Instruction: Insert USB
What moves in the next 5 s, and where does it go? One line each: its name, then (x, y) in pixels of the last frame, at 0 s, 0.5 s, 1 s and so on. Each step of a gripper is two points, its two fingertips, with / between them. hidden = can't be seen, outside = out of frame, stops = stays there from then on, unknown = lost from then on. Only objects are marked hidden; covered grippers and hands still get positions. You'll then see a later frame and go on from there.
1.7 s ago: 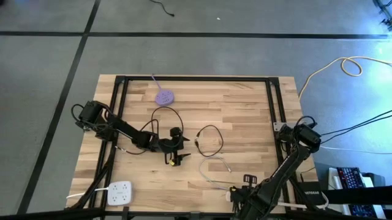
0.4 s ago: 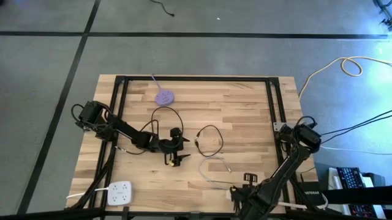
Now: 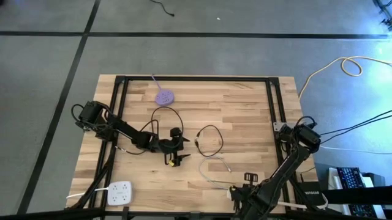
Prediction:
robot's right gripper: (244, 197)/(244, 192) (243, 197)/(244, 191) (240, 197)/(241, 184) (227, 187)/(228, 176) (241, 190)/(241, 179) (249, 196)/(246, 185) (254, 197)/(247, 187) (260, 190)/(254, 180) (239, 151)/(242, 141) (209, 165)/(210, 154) (208, 158)/(210, 148)

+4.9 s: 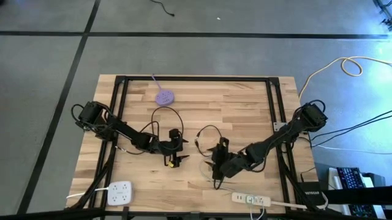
short black USB cable: (209, 141) (209, 141) (209, 141) (209, 141) (209, 141) (209, 141) (207, 142) (205, 142) (203, 144) stops
robot's left gripper: (189, 143)/(190, 155) (189, 137)/(190, 149) (190, 133)/(191, 145) (192, 133)/(192, 144) stops
robot's right gripper: (205, 161)/(207, 151) (210, 146)/(211, 137) (196, 148)/(199, 139) (196, 146)/(200, 138) (197, 145)/(201, 137) (198, 144)/(201, 138) (200, 143)/(201, 141) (200, 154)/(200, 154) (199, 174)/(199, 174) (199, 177)/(199, 177) (198, 178)/(198, 178)

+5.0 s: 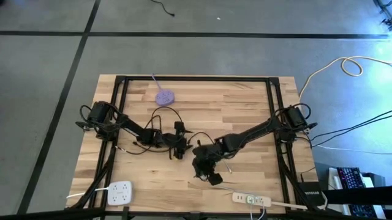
white USB cable: (217, 176) (217, 176) (217, 173) (216, 168) (216, 164) stops
robot's left gripper: (194, 134)/(194, 146) (186, 147)/(186, 161) (174, 132)/(180, 146) (173, 123)/(181, 134) (174, 121)/(182, 133) (174, 123)/(182, 134) (164, 149)/(167, 159) (134, 179)/(141, 187) (124, 185)/(130, 197) (121, 182)/(128, 194) (124, 185)/(130, 197)
robot's right gripper: (198, 178)/(198, 178) (207, 185)/(207, 185) (213, 176)/(213, 176) (215, 165)/(215, 165) (218, 151)/(218, 151) (216, 138)/(216, 138) (217, 140)/(217, 140) stops

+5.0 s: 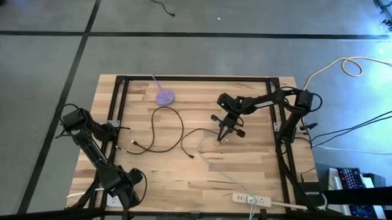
short black USB cable: (198, 139) (198, 139) (198, 139) (198, 139) (197, 138) (196, 137) (195, 137) (193, 143) (191, 149) (189, 154) (189, 155)
robot's left gripper: (124, 185)/(130, 197) (123, 190)/(128, 202) (116, 186)/(120, 199) (116, 185)/(119, 198) (116, 184)/(119, 198) (112, 178)/(112, 192) (112, 178)/(112, 193) (109, 179)/(108, 193) (108, 181)/(105, 196) (109, 185)/(103, 200) (118, 184)/(113, 198)
robot's right gripper: (218, 141)/(218, 141) (218, 141)/(218, 141) (218, 141)/(218, 141) (217, 140)/(217, 140) (217, 140)/(217, 140) (218, 140)/(218, 140) (208, 140)/(208, 140) (201, 151)/(201, 151) (196, 164)/(196, 164) (193, 170)/(193, 170) (192, 171)/(192, 171)

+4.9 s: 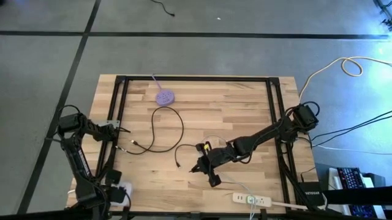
square white power strip: (120, 193) (127, 184) (124, 185) (121, 187) (122, 186) (122, 185) (122, 185) (123, 187) (124, 186) (125, 184) (128, 185)
robot's left gripper: (116, 185)/(110, 199) (129, 181)/(126, 195) (110, 183)/(108, 197) (108, 182)/(108, 197) (116, 181)/(115, 195) (111, 176)/(106, 190) (107, 176)/(106, 190) (109, 183)/(109, 197) (107, 182)/(107, 196) (107, 181)/(108, 195) (116, 181)/(116, 195)

